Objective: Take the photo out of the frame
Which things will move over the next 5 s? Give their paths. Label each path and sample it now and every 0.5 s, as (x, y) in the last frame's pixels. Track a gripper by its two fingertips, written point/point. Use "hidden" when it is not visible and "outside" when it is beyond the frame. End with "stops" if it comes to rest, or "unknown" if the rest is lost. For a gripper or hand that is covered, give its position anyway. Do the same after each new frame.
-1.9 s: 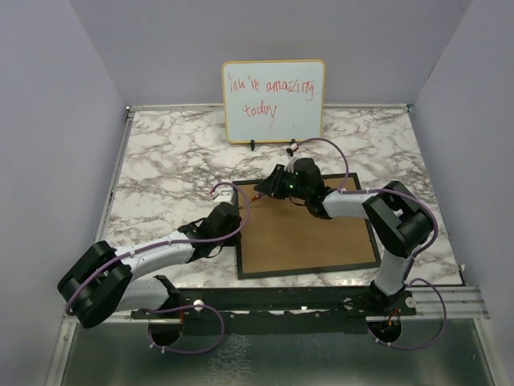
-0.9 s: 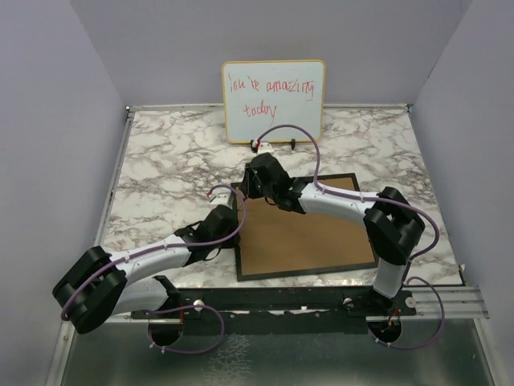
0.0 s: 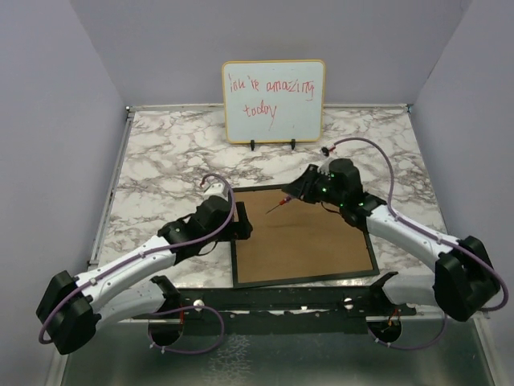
red and blue screwdriver: (288, 199) (291, 208) (292, 212) (292, 214) (292, 218) (292, 225) (291, 228) (291, 227) (291, 225) (290, 224) (300, 219)
robot's left gripper: (225, 229)/(251, 227) (254, 213)/(273, 223) (273, 229)/(280, 237) (277, 235)/(277, 235) (272, 235)/(272, 235) (268, 244)/(268, 244) (266, 245)/(266, 245) (267, 243)/(267, 243) (268, 240)/(268, 240) (268, 238)/(269, 241) (220, 186)/(245, 196)
robot's right gripper: (283, 189)/(286, 190) (286, 199)/(286, 198) (284, 204)/(284, 203) (284, 203)/(284, 203) (291, 221)/(289, 211) (298, 232)/(292, 222) (299, 231)/(292, 223) (294, 231)/(289, 224) (293, 231)/(290, 225) (290, 226)/(289, 224) (289, 219)/(291, 218)

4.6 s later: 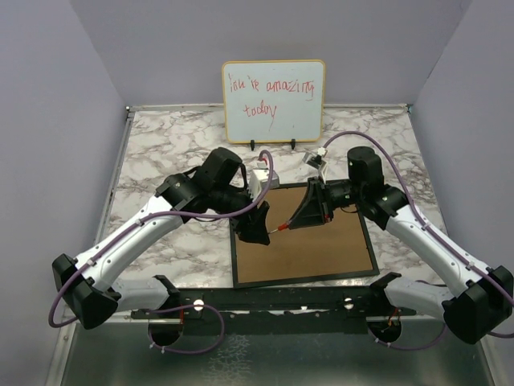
black picture frame with brown backing: (300, 232) (300, 232) (300, 232) (300, 232) (300, 232) (294, 236) (283, 226) (283, 226) (283, 226) (287, 226) (294, 225)
red and blue screwdriver: (290, 224) (303, 218) (316, 213) (322, 211) (325, 210) (325, 211) (325, 211) (327, 207) (326, 209) (325, 211) (324, 213)
robot's left gripper: (264, 229)/(270, 241) (211, 188)/(237, 192) (212, 201)/(236, 197) (222, 199)/(238, 197) (229, 197)/(232, 197) (219, 215)/(219, 215) (200, 235)/(213, 224) (217, 191)/(240, 189) (232, 202)/(248, 206) (238, 201)/(238, 201) (239, 225)/(240, 225)
robot's right gripper: (289, 225)/(289, 223) (291, 216)/(293, 216) (313, 211)/(315, 214) (319, 203)/(322, 206) (320, 207)/(323, 210) (321, 209)/(324, 211) (321, 209)/(324, 211) (322, 205)/(325, 208) (321, 207)/(324, 209) (321, 210)/(324, 212) (320, 211)/(324, 214)

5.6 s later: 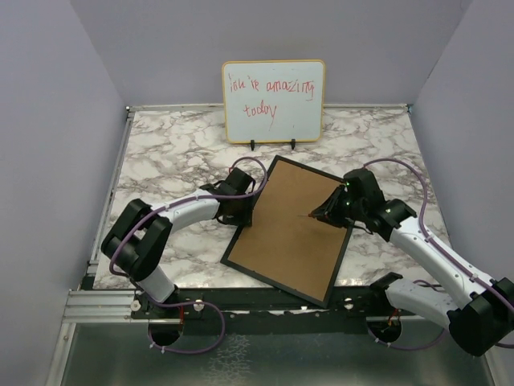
red and blue screwdriver: (320, 216) (305, 217) (298, 231) (289, 243) (280, 253) (275, 253) (271, 250) (273, 249) (273, 252) stops
robot's left gripper: (239, 222)/(251, 223) (244, 223)/(244, 223) (239, 238)/(239, 238) (234, 241)/(243, 238) (240, 239)/(242, 238) stops
robot's right gripper: (314, 215)/(317, 217) (301, 216)/(304, 218) (293, 225)/(295, 227) (289, 245)/(291, 244) (279, 261)/(280, 260) (273, 253)/(275, 252) (268, 251)/(270, 250) (271, 250)/(273, 249) (270, 254)/(272, 253) (269, 252)/(271, 252) (267, 250)/(269, 250)

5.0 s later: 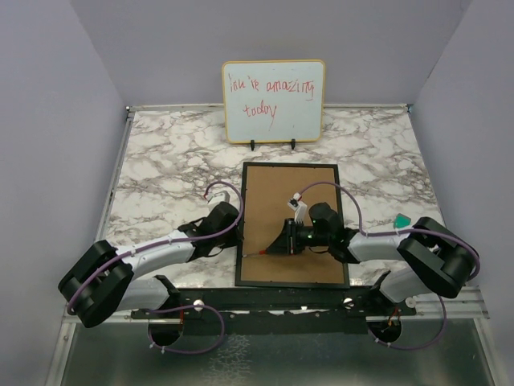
red and blue screwdriver: (269, 250) (266, 252) (260, 251) (254, 248) (249, 247) (247, 251) (253, 256) (276, 257) (280, 250) (280, 246) (280, 245)
robot's left gripper: (240, 239)/(240, 239) (238, 240)/(238, 240) (235, 242)/(235, 242) (234, 242)/(234, 242) (233, 243)/(233, 243) (233, 243)/(233, 243) (231, 244)/(232, 243) (225, 249)/(241, 240) (240, 227)/(262, 230) (258, 252)/(270, 263) (266, 264)/(266, 264)
robot's right gripper: (267, 251)/(269, 250) (264, 250)/(267, 250) (257, 250)/(260, 249) (250, 245)/(254, 245) (242, 243)/(246, 242) (239, 248)/(243, 246) (248, 250)/(251, 248) (271, 250)/(274, 249) (280, 238)/(281, 237) (273, 239)/(273, 238) (273, 240)/(273, 239)

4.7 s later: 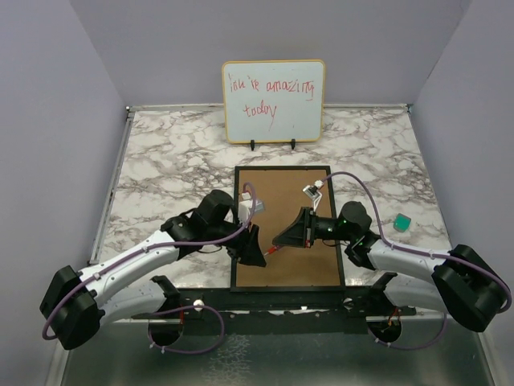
red and blue screwdriver: (279, 246) (280, 244) (281, 242) (281, 242) (281, 244) (282, 243) (282, 243) (281, 244) (279, 246) (271, 249) (263, 251)
robot's left gripper: (262, 259)/(266, 264) (266, 264)/(266, 264) (265, 264)/(265, 264) (261, 267)/(261, 267) (263, 266)/(263, 266) (264, 264)/(264, 264) (264, 263)/(264, 263) (261, 254)/(266, 263) (216, 226)/(240, 226) (215, 241)/(236, 235) (223, 237)/(239, 233)
robot's right gripper: (273, 240)/(273, 239) (274, 244)/(274, 241) (283, 255)/(278, 246) (287, 250)/(281, 241) (286, 248)/(280, 243) (284, 246)/(281, 244) (283, 246)/(280, 244) (281, 246)/(281, 246) (281, 245)/(283, 245) (270, 250)/(273, 251) (260, 252)/(263, 252)

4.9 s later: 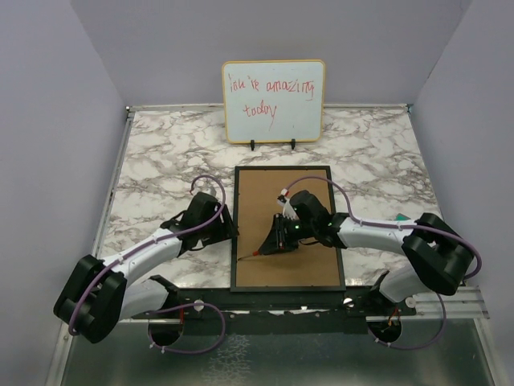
red and blue screwdriver: (263, 251) (262, 252) (262, 254) (261, 255) (260, 255) (258, 254) (258, 254) (260, 253) (265, 245) (266, 237) (267, 228)
robot's left gripper: (223, 237)/(238, 232) (229, 242)/(242, 240) (232, 244)/(238, 243) stops
robot's right gripper: (261, 251)/(264, 252) (263, 250)/(265, 250) (261, 254)/(264, 255) (260, 255)/(263, 255) (262, 253)/(265, 254) (260, 254)/(263, 254) (250, 258)/(254, 257) (253, 254)/(256, 254) (268, 235)/(271, 235) (265, 231)/(267, 232) (264, 230)/(266, 230)

